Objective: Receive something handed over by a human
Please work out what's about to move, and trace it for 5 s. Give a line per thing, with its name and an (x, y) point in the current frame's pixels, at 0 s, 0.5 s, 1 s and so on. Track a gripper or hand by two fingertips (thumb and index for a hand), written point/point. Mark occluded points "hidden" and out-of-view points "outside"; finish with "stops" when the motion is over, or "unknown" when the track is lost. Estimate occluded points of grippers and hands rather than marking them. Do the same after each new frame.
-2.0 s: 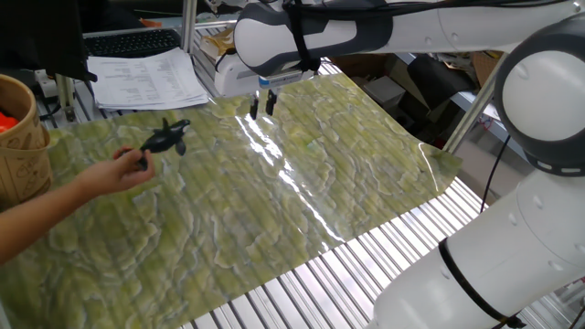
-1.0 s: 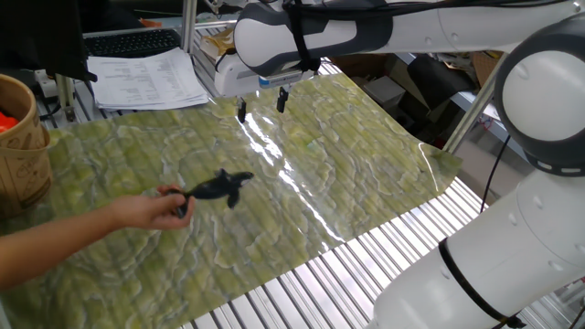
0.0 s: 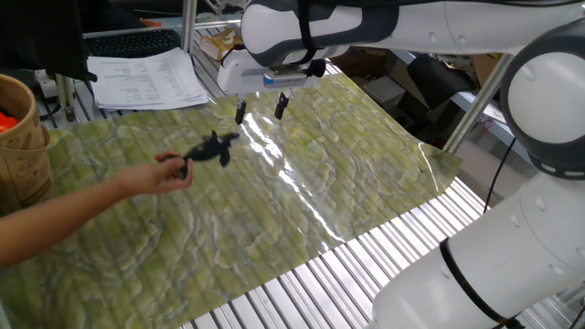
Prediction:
black and white toy orca: (206, 151) (195, 132) (206, 154) (218, 170) (228, 186) (229, 172) (221, 151) (204, 133) (190, 127) (207, 141) (218, 156)
human hand: (183, 162)/(175, 154) (175, 143)/(166, 138) (186, 164)/(176, 158) (196, 181)/(186, 172) (202, 196)/(195, 186) (207, 183)/(198, 172) (199, 161)/(190, 153) (187, 144)/(177, 138) (178, 139)/(168, 135) (192, 152)/(182, 146) (201, 168)/(192, 161)
gripper: (275, 117)/(241, 121) (277, 117)/(241, 121) (279, 118)/(242, 121) (280, 117)/(243, 119) (281, 113)/(245, 115) (285, 111)/(249, 112) (285, 114)/(250, 111) (282, 122)/(247, 113) (273, 130)/(240, 115) (257, 138)/(229, 115) (254, 137)/(228, 113)

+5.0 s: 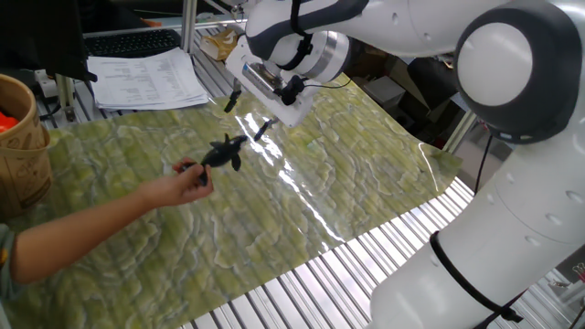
black and white toy orca: (218, 156) (213, 155) (208, 154) (204, 153) (205, 157) (205, 158) (201, 148) (195, 130) (194, 111) (195, 93) (197, 82)
human hand: (201, 168)/(192, 161) (195, 166)/(186, 158) (190, 163)/(180, 155) (184, 160)/(174, 152) (188, 166)/(178, 156) (176, 167)/(177, 154) outside outside outside outside outside
gripper: (254, 137)/(228, 113) (237, 145)/(211, 119) (224, 162)/(196, 138) (225, 172)/(196, 148) (225, 172)/(196, 148) (225, 172)/(196, 148) (216, 160)/(203, 149) (209, 141)/(196, 131) (206, 116)/(191, 109) (205, 99)/(190, 94) (205, 83)/(190, 81)

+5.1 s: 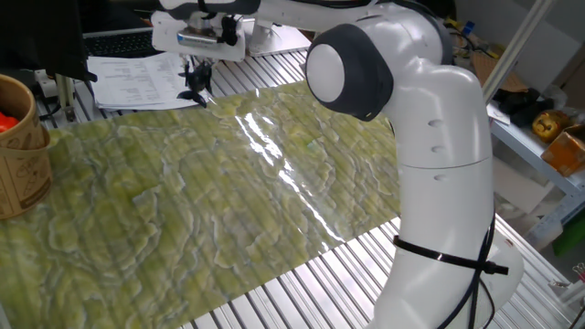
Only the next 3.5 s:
black and white toy orca: (197, 80) (198, 76) (198, 71) (198, 69) (199, 70) (204, 75) (207, 81) (209, 85)
gripper: (206, 87)/(191, 85) (206, 76)/(190, 75) (206, 73)/(190, 73) (205, 73)/(190, 73) (205, 73)/(190, 73) (211, 82)/(196, 82) (212, 85)/(197, 86) (223, 98)/(208, 100)

